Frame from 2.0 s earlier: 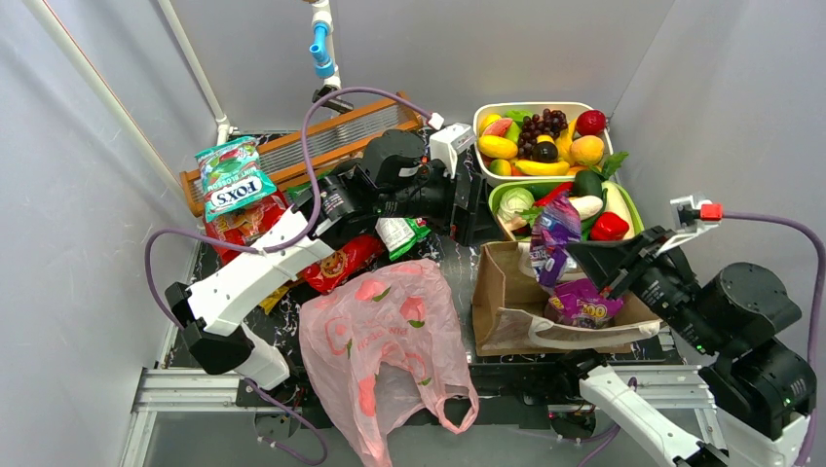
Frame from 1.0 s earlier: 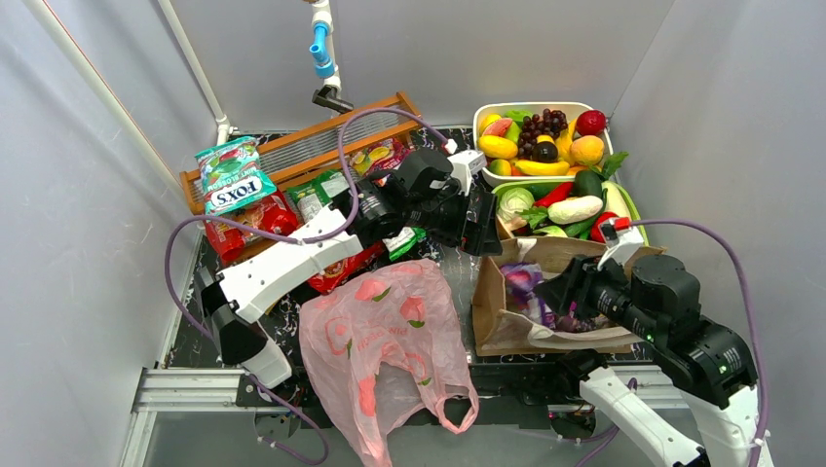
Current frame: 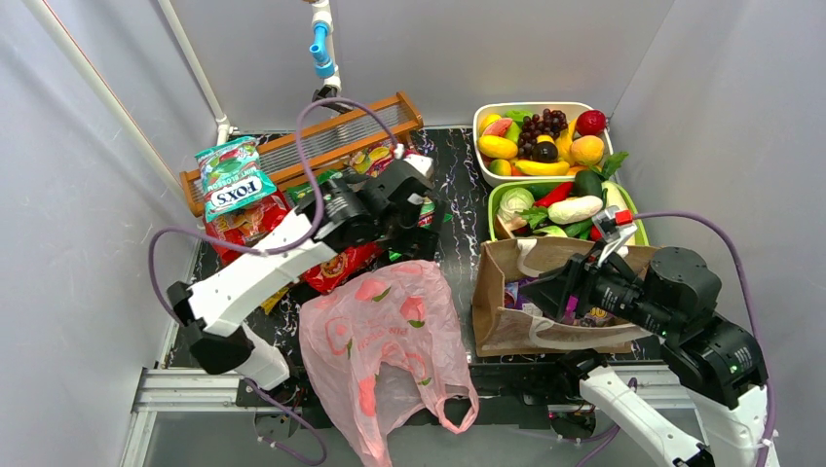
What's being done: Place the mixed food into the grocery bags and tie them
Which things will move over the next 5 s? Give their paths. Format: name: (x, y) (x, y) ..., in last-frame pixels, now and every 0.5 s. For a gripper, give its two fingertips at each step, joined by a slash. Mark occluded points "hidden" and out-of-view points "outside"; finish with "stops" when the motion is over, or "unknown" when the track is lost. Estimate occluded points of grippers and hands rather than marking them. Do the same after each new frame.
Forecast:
purple snack packet: (525, 297) (525, 297) (525, 297) (525, 297) (525, 297) (525, 297) (525, 297) (481, 299) (405, 298) (346, 304) (336, 313)
pink plastic bag: (385, 351) (385, 351) (390, 345) (398, 330) (420, 245) (423, 182) (442, 147) (437, 111) (410, 87) (370, 82) (369, 87)
brown jute tote bag: (563, 299) (563, 299) (563, 299) (563, 299) (563, 299) (563, 299) (562, 299) (519, 303) (445, 304) (383, 306) (369, 306)
magenta candy bag: (583, 306) (583, 306) (583, 306) (583, 306) (583, 306) (583, 306) (580, 304) (536, 303) (460, 303) (402, 303) (398, 301)
left gripper: (431, 258)/(441, 227) (380, 295)/(387, 272) (384, 287)/(389, 271) (390, 271)/(393, 262) (388, 215)/(392, 205) (386, 171)/(390, 161) (401, 147)/(404, 137) (402, 121)/(405, 111) (382, 104)/(384, 94) (351, 102)/(352, 93) (336, 105)/(337, 96)
right gripper: (520, 289)/(542, 310) (501, 278)/(523, 297) (503, 279)/(525, 298) (506, 280)/(526, 299) (498, 286)/(516, 301) (486, 295)/(503, 304) (483, 289)/(494, 294) (430, 286)/(439, 291) (347, 282)/(356, 287) (297, 289)/(309, 292) (333, 288)/(354, 297)

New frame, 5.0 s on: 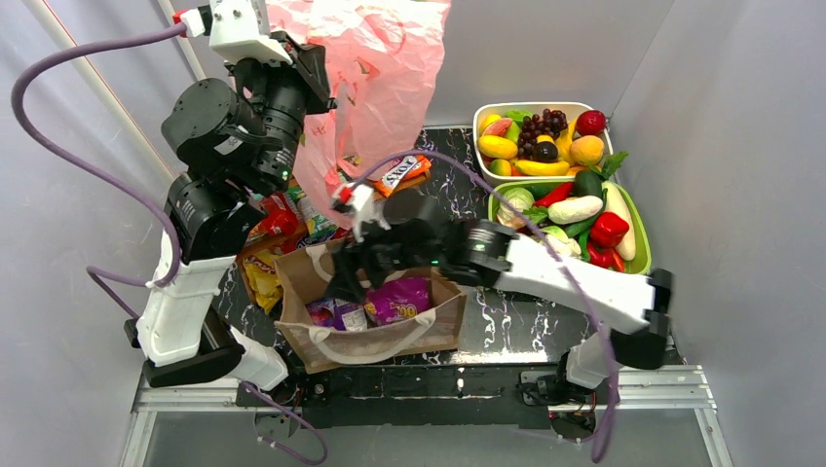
pink plastic bag: (364, 88) (427, 85) (472, 99) (481, 105) (487, 126) (477, 166) (500, 193) (519, 204) stops
left gripper: (332, 106)/(333, 97) (375, 99)/(377, 89) (413, 101)/(417, 90) (416, 109)/(421, 99) (417, 111)/(422, 101) (443, 122)/(449, 103) (452, 165)/(457, 140) (458, 191)/(462, 164) (470, 179)/(474, 155) (472, 185)/(475, 159) (470, 188)/(473, 162)
right gripper: (325, 292)/(346, 299) (416, 248)/(437, 277) (458, 190)/(466, 237) (500, 186)/(506, 231) (537, 212)/(546, 232) (560, 207)/(570, 219) (552, 204)/(568, 229) (544, 223)/(557, 252) (541, 222)/(564, 235) (544, 239)/(565, 248) (553, 239)/(560, 245)

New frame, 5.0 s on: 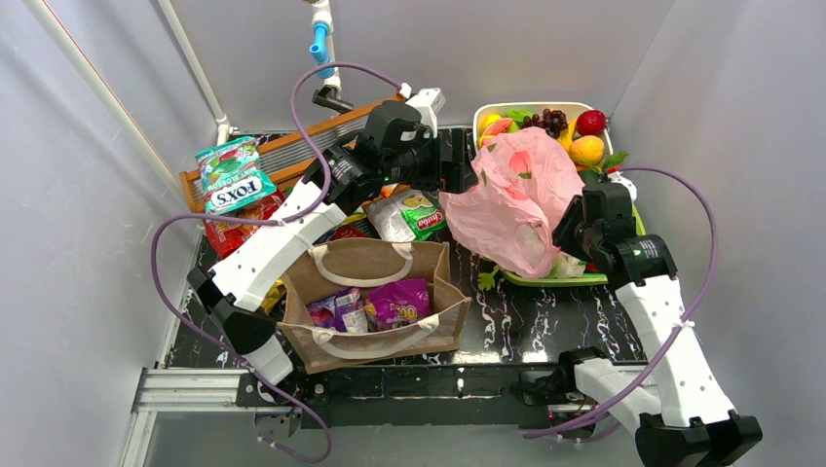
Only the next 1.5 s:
pink plastic bag: (514, 204) (512, 190) (509, 191) (503, 191)
left gripper: (470, 188)/(472, 163) (475, 168)/(485, 148) (479, 183)/(492, 160) (519, 215)/(510, 192)
right gripper: (554, 239)/(560, 245) (564, 188)/(569, 199) (562, 167)/(567, 174) (549, 153)/(554, 158)

